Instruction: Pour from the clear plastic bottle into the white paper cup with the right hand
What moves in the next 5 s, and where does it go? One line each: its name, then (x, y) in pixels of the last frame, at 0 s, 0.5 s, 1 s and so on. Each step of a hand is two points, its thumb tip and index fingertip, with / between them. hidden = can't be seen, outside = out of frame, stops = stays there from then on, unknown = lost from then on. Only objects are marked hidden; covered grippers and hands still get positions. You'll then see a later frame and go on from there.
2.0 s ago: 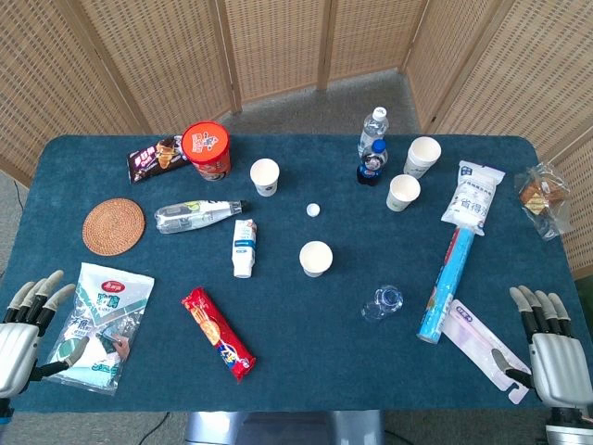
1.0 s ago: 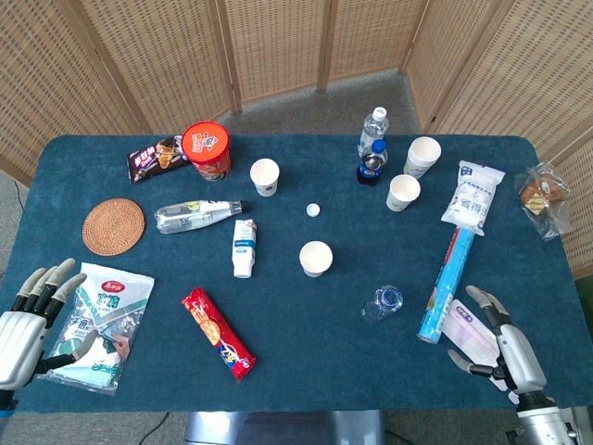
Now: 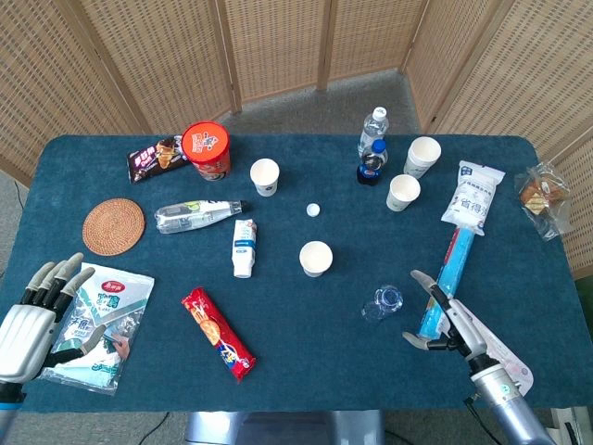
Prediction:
clear uncapped plastic bottle: (382, 303) (382, 303) (382, 303) (377, 312) (376, 315) (385, 303) (391, 280) (377, 266) (362, 253) (359, 239) (357, 240)
left robot hand: (104, 326)/(94, 269) (99, 327)/(89, 270) (95, 326)/(84, 270) (93, 325)/(82, 269) (93, 322)/(81, 267) (94, 322)/(82, 266) (98, 327)/(87, 269) (99, 332)/(89, 274) (93, 336)/(82, 277) (87, 337)/(76, 278) (84, 339)/(74, 280)
right robot hand: (404, 334)/(412, 273) (387, 334)/(392, 275) (379, 329)/(384, 272) (371, 325)/(370, 291) (369, 323)/(373, 294) (376, 313)/(381, 283) (379, 293)/(387, 261) (365, 282)/(370, 248) (351, 268)/(354, 235) (351, 251)/(352, 220) (352, 251)/(351, 220)

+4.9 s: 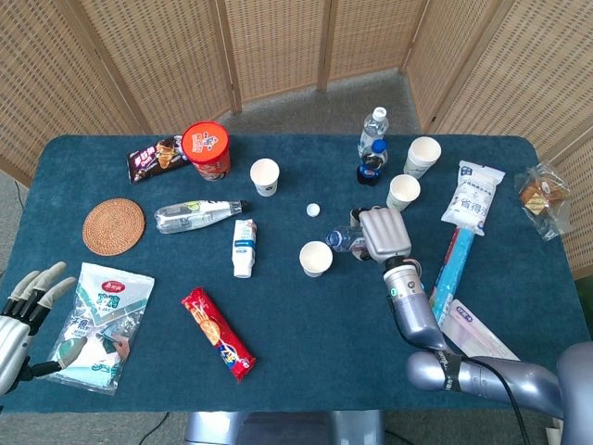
left robot hand: (85, 338)/(75, 279) (78, 343)/(69, 284) (71, 343)/(61, 285) (69, 343)/(58, 286) (65, 345)/(53, 287) (65, 344)/(53, 286) (66, 342)/(55, 286) (66, 342)/(55, 285) (66, 341)/(54, 285) (69, 341)/(57, 284) (74, 340)/(62, 283)
right robot hand: (352, 250)/(352, 219) (350, 256)/(347, 225) (346, 254)/(342, 223) (344, 252)/(339, 222) (342, 253)/(335, 222) (344, 251)/(337, 220) (344, 252)/(337, 220) (341, 254)/(333, 222) (340, 254)/(333, 222) (343, 254)/(337, 223) (354, 253)/(353, 221)

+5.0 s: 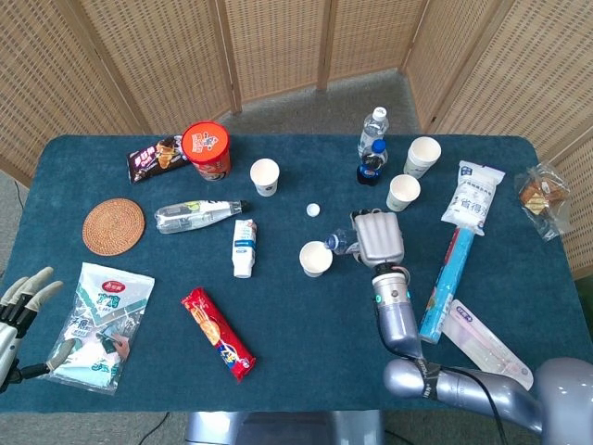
clear uncapped plastic bottle: (359, 241) (380, 239) (392, 243) (398, 248) (404, 249) (409, 253) (412, 257) stops
left robot hand: (74, 340)/(62, 283) (79, 340)/(68, 282) (83, 340)/(72, 282) (86, 340)/(75, 283) (89, 340)/(79, 283) (90, 341)/(81, 283) (89, 342)/(80, 284) (89, 341)/(80, 283) (89, 341)/(80, 282) (89, 339)/(80, 280) (84, 337)/(73, 279)
right robot hand: (354, 253)/(353, 221) (370, 253)/(378, 223) (379, 255)/(394, 227) (384, 257)/(402, 230) (392, 256)/(410, 230) (398, 259)/(415, 231) (402, 264)/(412, 232) (408, 269)/(419, 230) (411, 261)/(424, 224) (417, 253)/(429, 215) (442, 257)/(461, 206)

